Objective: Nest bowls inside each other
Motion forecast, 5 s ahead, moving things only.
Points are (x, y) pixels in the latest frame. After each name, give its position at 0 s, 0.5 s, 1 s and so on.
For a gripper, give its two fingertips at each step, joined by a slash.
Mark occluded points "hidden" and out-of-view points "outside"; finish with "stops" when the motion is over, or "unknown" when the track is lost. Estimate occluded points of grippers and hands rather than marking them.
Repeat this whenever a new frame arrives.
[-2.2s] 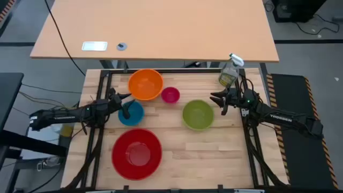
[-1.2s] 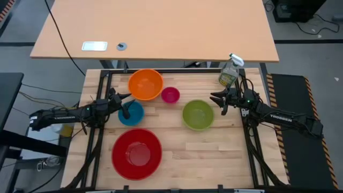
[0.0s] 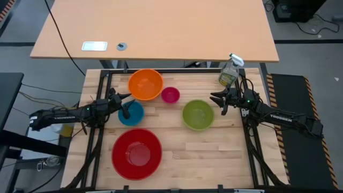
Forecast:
robot's left gripper: (131, 95)/(135, 100) (131, 95)/(135, 100) (131, 95)/(135, 100) (131, 95)/(135, 100) (131, 95)/(135, 100) (131, 95)/(135, 100) (132, 94)/(135, 100) (130, 89)/(133, 94) (126, 85)/(125, 86) (123, 82)/(122, 82) (115, 74)/(113, 75)
robot's right gripper: (210, 97)/(211, 93) (210, 97)/(211, 93) (210, 97)/(211, 93) (210, 97)/(211, 93) (210, 97)/(211, 93) (210, 97)/(211, 93) (212, 90)/(214, 86) (228, 79)/(228, 76) (237, 78)/(237, 74) (235, 71)/(233, 70) (236, 66)/(234, 66)

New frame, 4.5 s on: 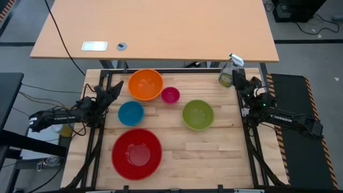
orange bowl: (145, 84) (145, 84) (145, 84) (145, 84) (145, 84) (147, 86) (149, 89) (149, 93) (145, 109) (139, 138) (137, 154)
small pink bowl: (170, 95) (170, 95) (170, 95) (170, 95) (170, 95) (173, 96) (176, 96) stops
robot's left gripper: (123, 82)/(122, 82) (115, 74)/(113, 75) (120, 79)/(123, 80) (116, 80)/(120, 82) (116, 80)/(120, 82) (116, 80)/(120, 82) (116, 80)/(120, 82) (119, 85)/(123, 87) (122, 95)/(124, 99) (124, 101)/(125, 105) (125, 96)/(126, 101)
robot's right gripper: (235, 71)/(233, 70) (236, 66)/(234, 66) (197, 64)/(199, 64) (169, 74)/(172, 72) (159, 79)/(165, 76) (160, 83)/(164, 81) (163, 83)/(164, 82) (162, 80)/(162, 80) (154, 94)/(154, 94) (145, 122)/(146, 121) (142, 136)/(142, 135)

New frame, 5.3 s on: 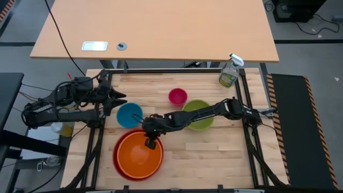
green bowl: (198, 115) (198, 115) (198, 115) (198, 115) (198, 115) (198, 115) (200, 114) (198, 115) (184, 119) (168, 123) (149, 130)
robot's left gripper: (126, 96)/(127, 101) (126, 96)/(127, 101) (125, 98)/(126, 102) (124, 94)/(126, 98) (126, 92)/(129, 96) (130, 93)/(133, 97) (131, 93)/(134, 97) (132, 92)/(134, 96) (132, 92)/(134, 96) (132, 92)/(135, 95) (127, 88)/(129, 91)
robot's right gripper: (144, 136)/(145, 135) (143, 135)/(145, 131) (159, 119)/(162, 113) (178, 115)/(182, 111) (203, 109)/(208, 106) (207, 107)/(212, 104) (208, 109)/(211, 107) (208, 110)/(208, 110) (201, 108)/(201, 107) (179, 110)/(179, 110) (155, 118)/(155, 117)

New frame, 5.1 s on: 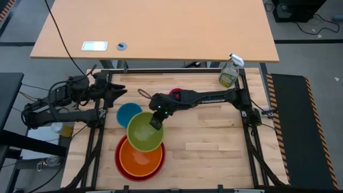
green bowl: (145, 131) (139, 155) (143, 153) (146, 152) stops
robot's left gripper: (125, 87)/(127, 90) (125, 86)/(127, 90) (126, 88)/(127, 91) (125, 88)/(127, 92) (125, 90)/(127, 94) (125, 94)/(128, 98) (130, 103)/(133, 107) (127, 100)/(129, 105) (127, 103)/(129, 107) (128, 109)/(128, 109) (128, 98)/(128, 98)
robot's right gripper: (152, 120)/(153, 120) (142, 139)/(142, 138) (144, 136)/(144, 135) (146, 137)/(147, 132) (152, 126)/(152, 121) (169, 104)/(171, 99) (174, 102)/(176, 98) (173, 105)/(175, 101) (168, 103)/(171, 99) (167, 104)/(169, 100) (171, 99)/(174, 96)

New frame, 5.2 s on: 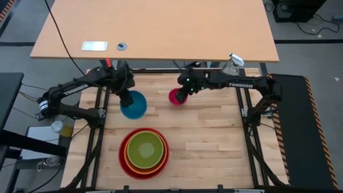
blue bowl: (133, 105) (139, 131) (143, 150) (146, 150) stops
small pink bowl: (178, 96) (178, 96) (178, 96) (178, 96) (178, 96) (178, 96) (181, 99) (182, 100) (174, 110) (157, 119) (155, 126)
robot's left gripper: (129, 96)/(129, 96) (137, 121)/(137, 121) (143, 137)/(143, 137) (145, 128)/(147, 137) (144, 113)/(146, 119) (140, 106)/(144, 109) (147, 101)/(150, 104) (146, 100)/(149, 103) (143, 99)/(147, 103) (142, 106)/(143, 112) (133, 108)/(133, 114)
robot's right gripper: (175, 94)/(179, 91) (181, 82)/(185, 79) (181, 77)/(184, 74) (179, 80)/(182, 77) (186, 88)/(189, 86) (183, 97)/(186, 94) (184, 97)/(186, 96) (184, 96)/(184, 96) (176, 105)/(176, 105) (160, 113)/(161, 113) (159, 119)/(159, 119)

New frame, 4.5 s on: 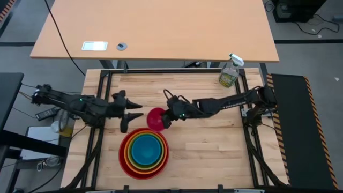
small pink bowl: (157, 119) (155, 126) (152, 135) (146, 144) (145, 149) stops
robot's left gripper: (142, 106)/(143, 112) (133, 108)/(133, 114) (133, 109)/(132, 116) (135, 121)/(133, 127) (133, 115)/(132, 121) (131, 113)/(132, 117) (130, 113)/(131, 118) (130, 113)/(131, 118) (130, 113)/(131, 118) (129, 110)/(129, 116) (125, 105)/(125, 110)
robot's right gripper: (160, 113)/(161, 113) (159, 119)/(159, 119) (155, 128)/(155, 128) (146, 142)/(146, 142) (151, 141)/(151, 141) (154, 138)/(155, 138) (152, 143)/(155, 140) (151, 144)/(154, 142) (155, 133)/(159, 130) (161, 116)/(164, 113) (169, 109)/(171, 106)

